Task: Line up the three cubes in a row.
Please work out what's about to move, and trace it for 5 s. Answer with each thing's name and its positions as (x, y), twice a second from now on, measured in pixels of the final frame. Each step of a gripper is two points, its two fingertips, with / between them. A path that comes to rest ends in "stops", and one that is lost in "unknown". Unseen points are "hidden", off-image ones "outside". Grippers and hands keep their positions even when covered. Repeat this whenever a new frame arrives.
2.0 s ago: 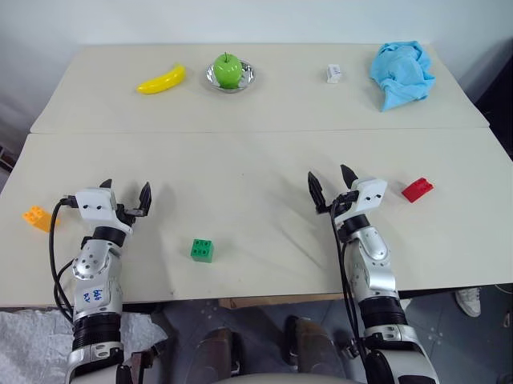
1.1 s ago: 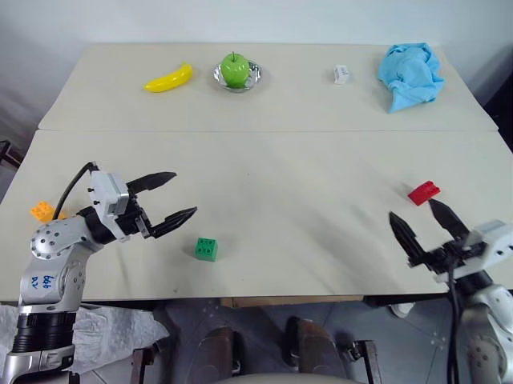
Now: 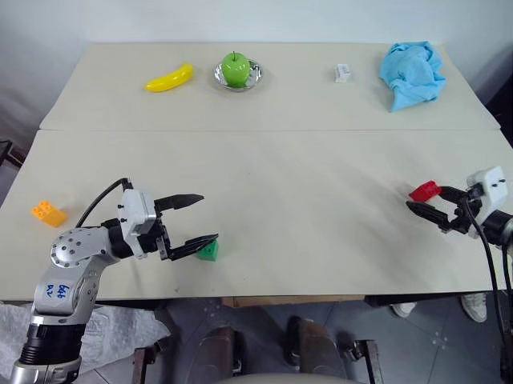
red cube: (425, 192) (376, 191) (313, 190) (305, 195) (306, 199) (308, 199) (311, 199) (313, 199) (315, 200) stops
green cube: (208, 250) (206, 250) (205, 251) (202, 253) (201, 253) (203, 252) (205, 251) (208, 251) (235, 228) (263, 205) (273, 195)
orange cube: (49, 214) (46, 216) (43, 218) (38, 221) (36, 222) (40, 219) (44, 217) (49, 214) (52, 211) (56, 208) (56, 208)
left gripper: (204, 197)/(218, 234) (200, 200)/(213, 238) (194, 205)/(207, 242) (172, 209)/(190, 244) (138, 216)/(161, 246) (146, 230)/(163, 256) (181, 234)/(187, 259) (211, 241)/(209, 261) (237, 217)/(237, 238) (264, 193)/(265, 215) (223, 189)/(236, 214)
right gripper: (406, 202)/(433, 188) (359, 201)/(377, 185) (304, 201)/(310, 182) (306, 202)/(309, 176) (321, 201)/(321, 164) (327, 229)/(328, 188) (332, 259)/(332, 216) (336, 283)/(336, 240) (341, 270)/(348, 230) (346, 257)/(361, 220) (333, 249)/(348, 212)

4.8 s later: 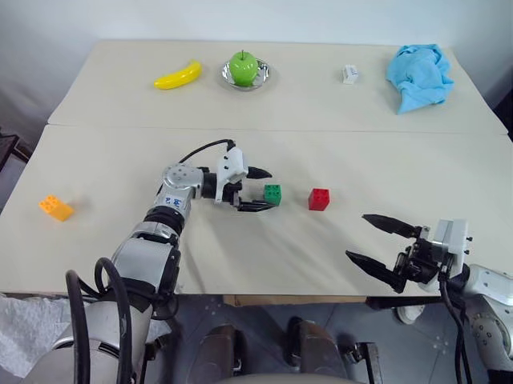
orange cube: (56, 208) (57, 207) (57, 207) (57, 208) (58, 208) (56, 204) (117, 178) (211, 183) (230, 200) (227, 197) (225, 196)
left gripper: (273, 176)/(275, 206) (149, 209)/(178, 226) (63, 240)/(106, 240) (53, 228)/(94, 223) (42, 217)/(81, 206) (42, 209)/(72, 200) (108, 180)/(124, 185) (203, 179)/(209, 195) (224, 194)/(225, 210) (219, 191)/(221, 211) (189, 191)/(194, 220)
right gripper: (345, 251)/(362, 216) (315, 246)/(327, 207) (296, 246)/(304, 205) (292, 252)/(298, 210) (288, 258)/(292, 216) (286, 261)/(290, 219) (298, 256)/(305, 217) (321, 254)/(335, 217) (331, 257)/(349, 220) (332, 256)/(352, 219) (348, 249)/(366, 214)

